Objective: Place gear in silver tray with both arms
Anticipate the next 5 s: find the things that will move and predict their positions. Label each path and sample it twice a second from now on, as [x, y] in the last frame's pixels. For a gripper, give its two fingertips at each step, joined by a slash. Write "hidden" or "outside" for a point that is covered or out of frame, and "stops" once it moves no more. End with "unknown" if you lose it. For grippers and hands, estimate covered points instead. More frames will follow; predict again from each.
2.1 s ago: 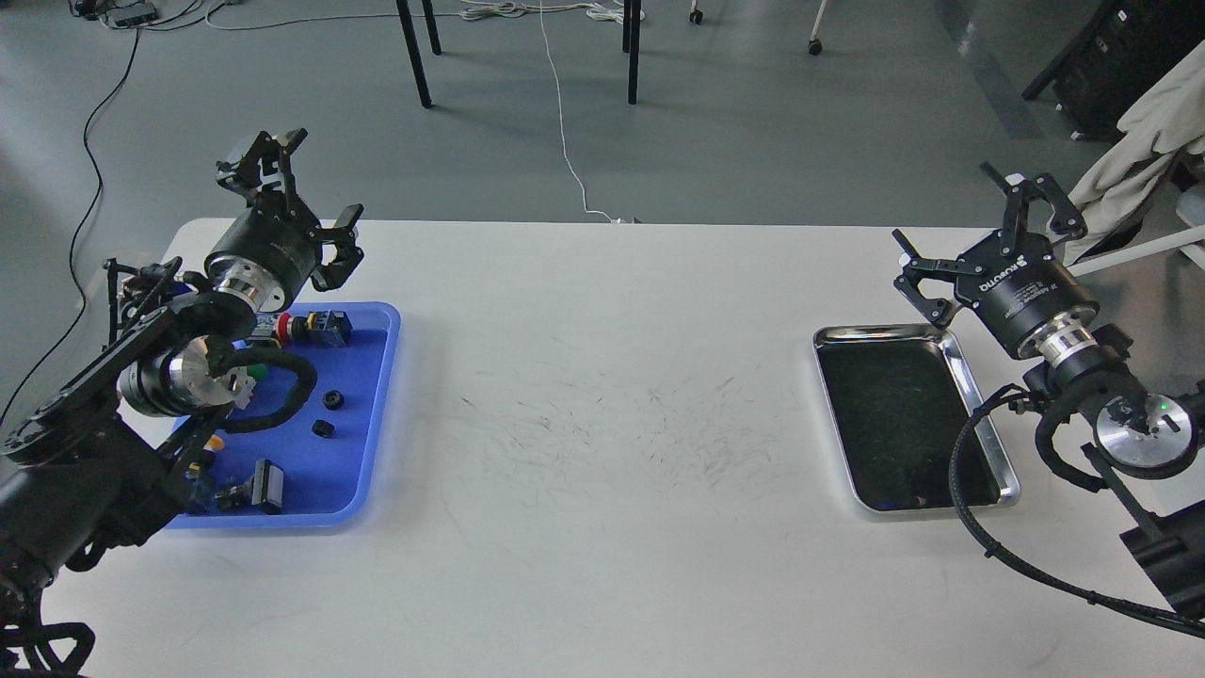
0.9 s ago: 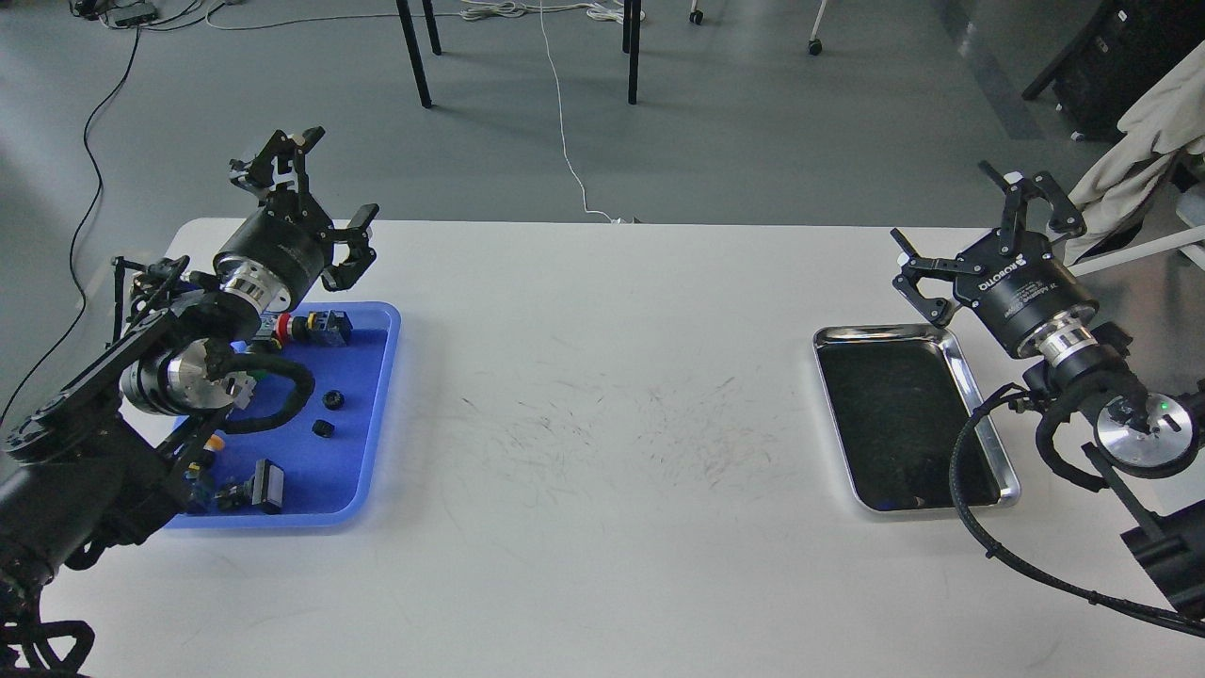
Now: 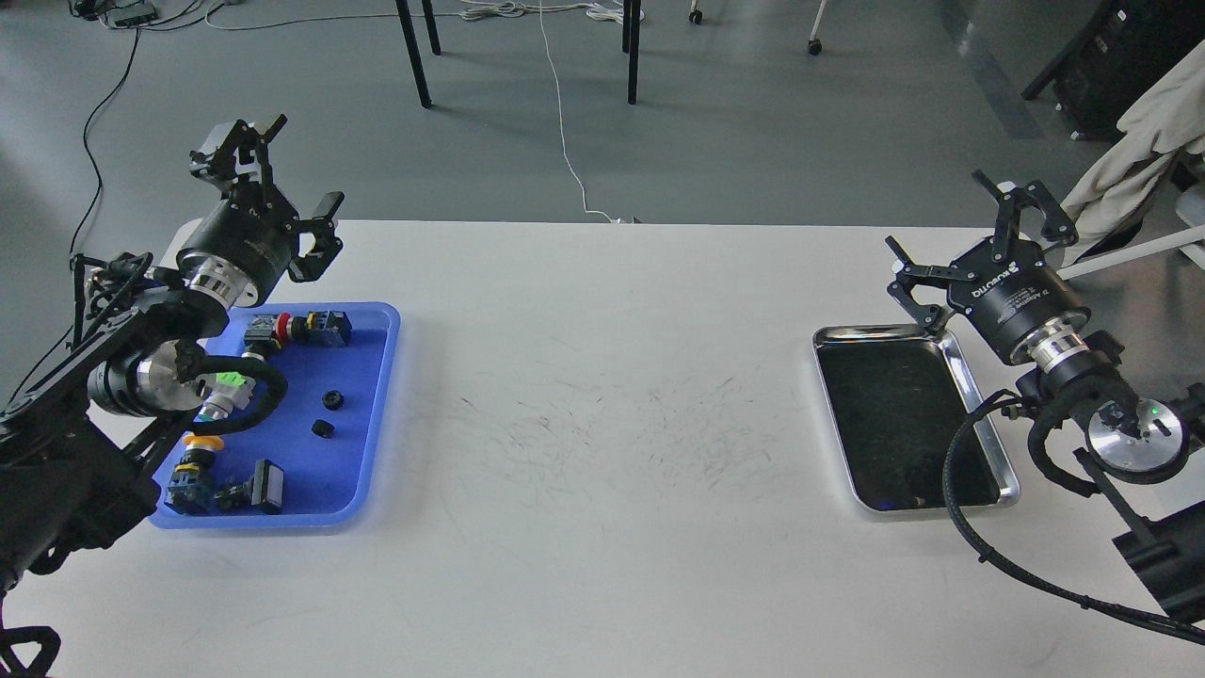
robot's left gripper: [277, 113]/[335, 183] [303, 103]/[322, 178] [362, 325]/[301, 304] [347, 386]/[288, 356] [363, 398]/[306, 371] [344, 392]/[292, 369] [343, 397]/[303, 379] [340, 404]/[310, 390] [340, 407]/[312, 394] [344, 412]/[318, 400] [342, 413]/[321, 403]

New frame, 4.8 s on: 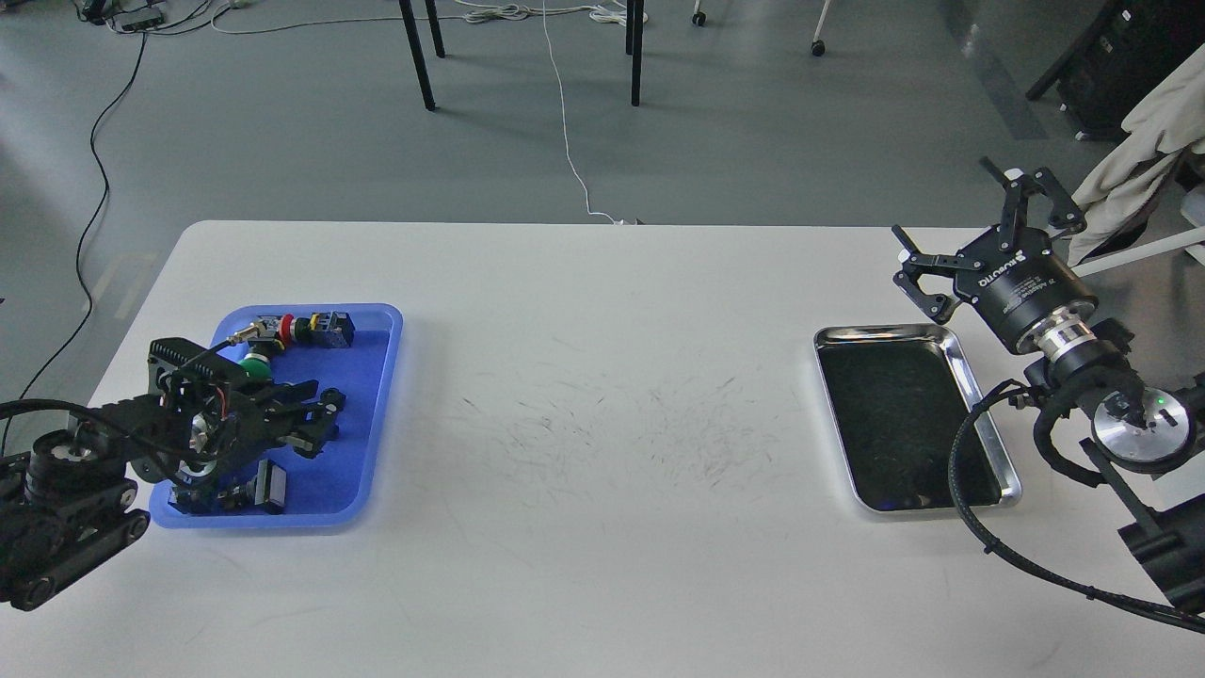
small black gear: [333, 399] [332, 398] [331, 397] [382, 320] [524, 281] [667, 353] [682, 390] [686, 424] hidden hidden [693, 444]
robot's left gripper: [344, 412]/[321, 402] [335, 411]/[326, 406] [332, 406]/[325, 402] [375, 296]/[368, 292] [536, 263]/[529, 259] [690, 352]/[683, 348] [717, 396]/[710, 392] [692, 406]/[684, 402] [708, 435]/[687, 425] [747, 418]/[687, 406] [648, 177]/[613, 223]
robot's right gripper: [975, 163]/[895, 223] [973, 163]/[894, 224] [974, 163]/[894, 224] [977, 154]/[897, 216] [1013, 147]/[931, 211] [1045, 148]/[962, 215] [1042, 155]/[960, 221] [1044, 154]/[962, 220] [1040, 154]/[958, 220] [1031, 152]/[950, 219] [956, 80]/[894, 167]

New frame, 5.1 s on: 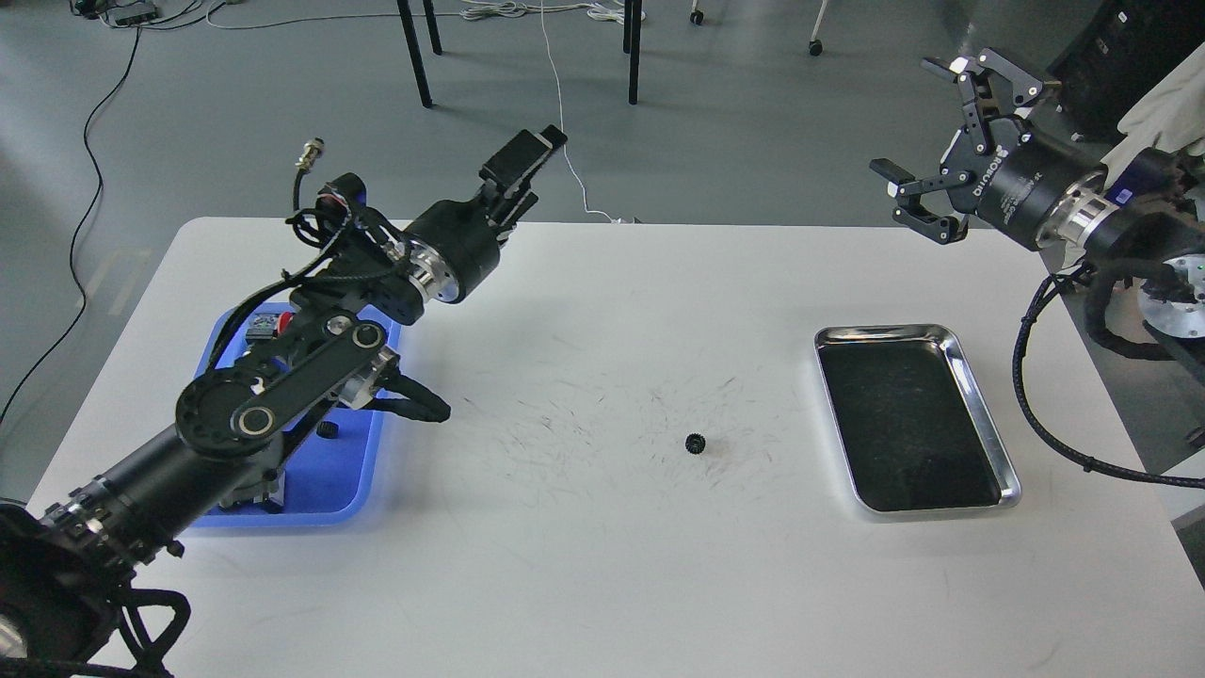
small black gear: [695, 444] [695, 444] [695, 444] [695, 444] [695, 444] [695, 444] [715, 419] [769, 357] [823, 323] [878, 376] [888, 392]
robot's left gripper: [554, 123]/[535, 184] [367, 96]/[386, 173] [362, 103]/[381, 179] [355, 95]/[375, 172] [354, 96]/[375, 172] [349, 101]/[371, 176] [348, 103]/[370, 178] [346, 104]/[369, 179] [345, 111]/[366, 185] stops
robot's right gripper: [916, 63]/[871, 157] [697, 248]/[754, 286] [642, 397]/[712, 381] [656, 442]/[721, 415] [676, 444]/[737, 420] [687, 441]/[732, 426] [704, 433]/[712, 430] [687, 414]/[689, 414] [856, 323]/[857, 323] [886, 380]/[889, 381] [853, 380]/[921, 385]

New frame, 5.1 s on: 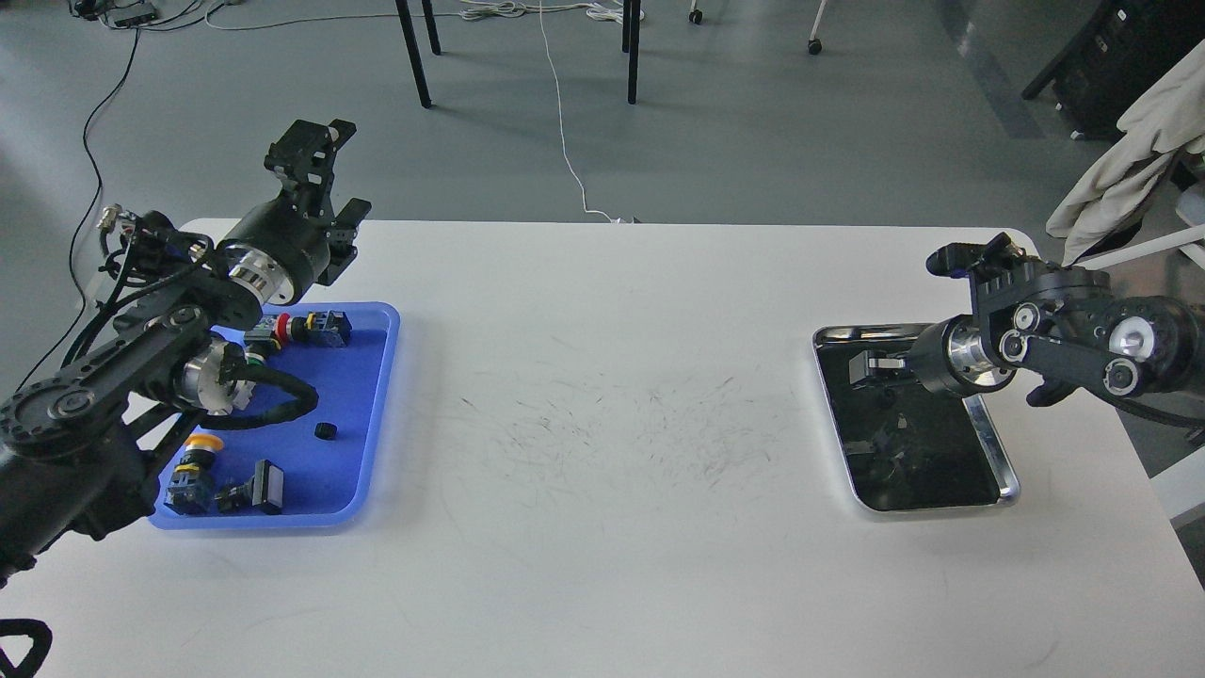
small black gear: [326, 431] [326, 431] [326, 431] [326, 431] [326, 431] [326, 431] [326, 431] [325, 431] [329, 398] [393, 351] [552, 420]
robot's left gripper: [344, 119]/[364, 192] [285, 110]/[299, 185] [273, 275]/[226, 307] [338, 378]/[277, 354] [330, 415]/[289, 390] [331, 424]/[298, 404] [336, 436]/[306, 418] [336, 429]/[322, 421] [330, 413]/[323, 409] [391, 321]/[384, 317] [550, 442]/[543, 440]
robot's right gripper: [847, 371]/[914, 377] [845, 51]/[856, 130] [1039, 116]/[952, 175] [948, 220]/[876, 272] [946, 222]/[875, 275] [948, 220]/[876, 273] [951, 216]/[879, 269] [952, 214]/[879, 266] [950, 214]/[877, 266] [961, 187]/[888, 243] [984, 177]/[912, 235]

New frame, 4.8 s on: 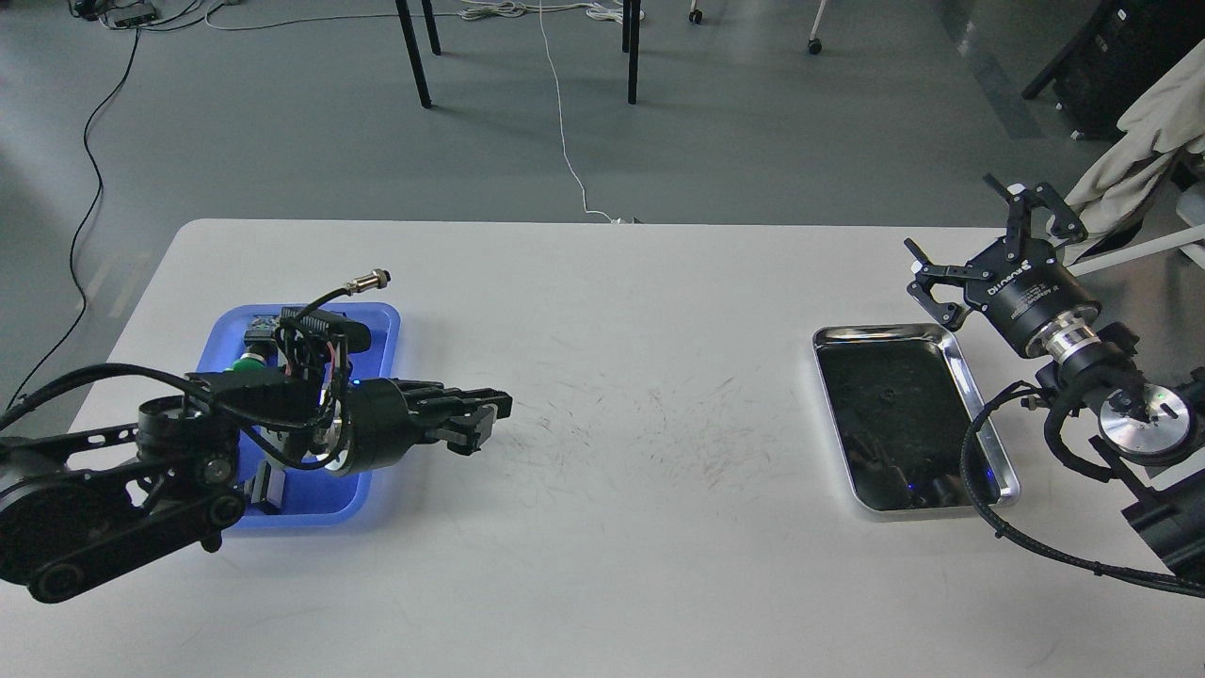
small black gear: [501, 403] [639, 450] [747, 484] [707, 430] [711, 438] stops
robot's left gripper: [508, 400]/[502, 397] [637, 469]/[630, 467] [757, 480]/[749, 479] [707, 423]/[699, 424] [718, 431]/[706, 434] [738, 444]/[708, 452] [748, 426]/[688, 447] [748, 308]/[690, 344] [450, 190]/[402, 228] [350, 202]/[298, 225] [360, 208]/[311, 232]
robot's right gripper: [982, 178]/[910, 236] [982, 178]/[910, 236] [976, 180]/[906, 239] [985, 178]/[915, 238] [984, 176]/[913, 236] [984, 175]/[913, 235] [983, 175]/[912, 235] [908, 125]/[858, 203] [729, 196]/[768, 252] [642, 390]/[705, 367] [657, 444]/[718, 415]

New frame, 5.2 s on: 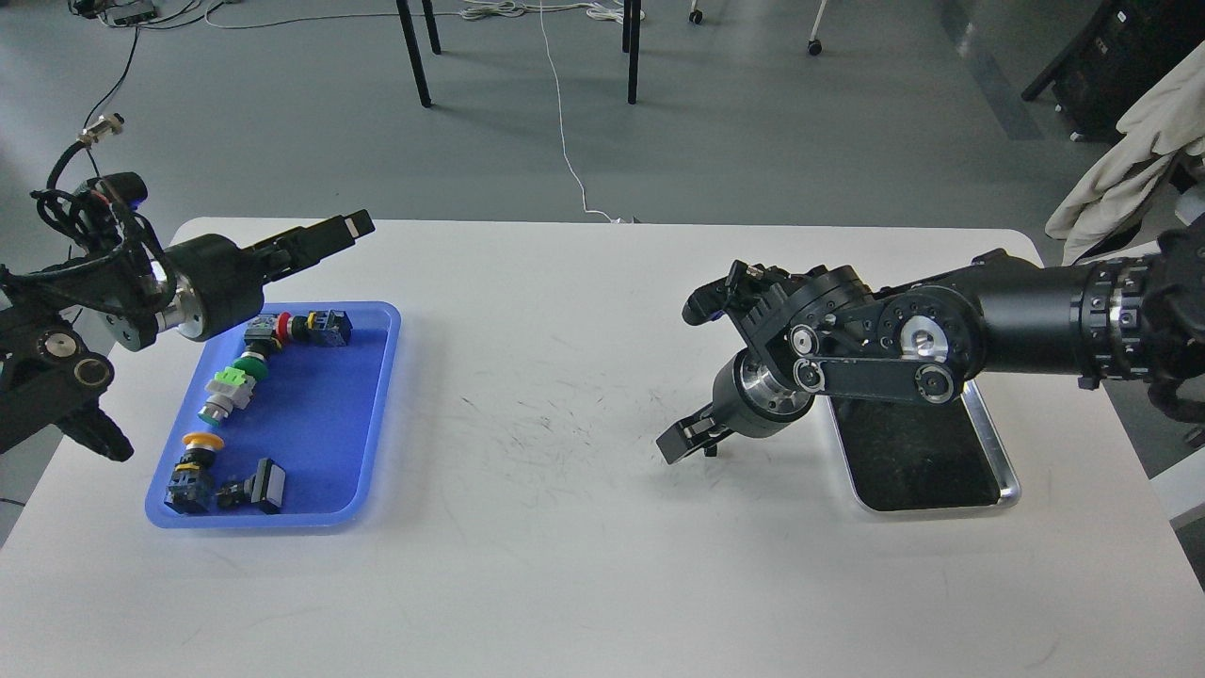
small black gear: [710, 446] [704, 448] [697, 451] [689, 454] [773, 431] [890, 399] [933, 442] [923, 448] stops
robot's left gripper: [365, 211]/[316, 235] [371, 214]/[323, 238] [371, 212]/[323, 236] [370, 212]/[323, 236] [368, 210]/[320, 235] [370, 210]/[323, 234] [383, 213]/[336, 237] [383, 213]/[336, 237] [385, 212]/[339, 237] [344, 131]/[336, 197] [308, 151]/[343, 220]
robot's right gripper: [674, 448]/[731, 421] [674, 456]/[715, 438] [682, 452]/[708, 440] [693, 457]/[706, 452] [720, 399]/[726, 396] [883, 373]/[890, 371] [945, 439]/[953, 435] [890, 442]/[955, 411] [839, 297]/[905, 312] [918, 49]/[863, 136] [887, 159]/[817, 216]

